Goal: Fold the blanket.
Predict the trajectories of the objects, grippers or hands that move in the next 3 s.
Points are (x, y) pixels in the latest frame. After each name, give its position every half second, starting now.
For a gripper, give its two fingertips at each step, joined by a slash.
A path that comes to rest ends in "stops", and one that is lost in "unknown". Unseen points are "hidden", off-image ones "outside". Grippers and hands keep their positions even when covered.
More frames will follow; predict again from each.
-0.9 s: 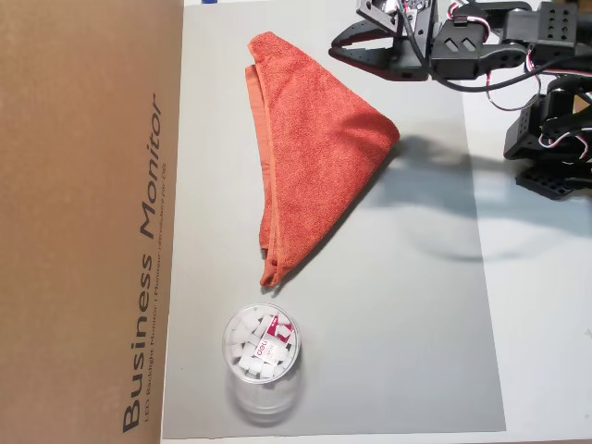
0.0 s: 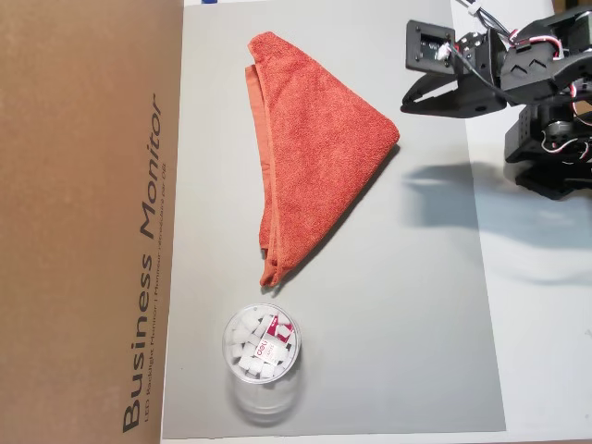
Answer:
gripper: (400, 106)/(400, 106) (410, 136)/(410, 136) (411, 152)/(411, 152) (412, 160)/(412, 160) (425, 164)/(425, 164) (437, 167)/(437, 167) (437, 167)/(437, 167)

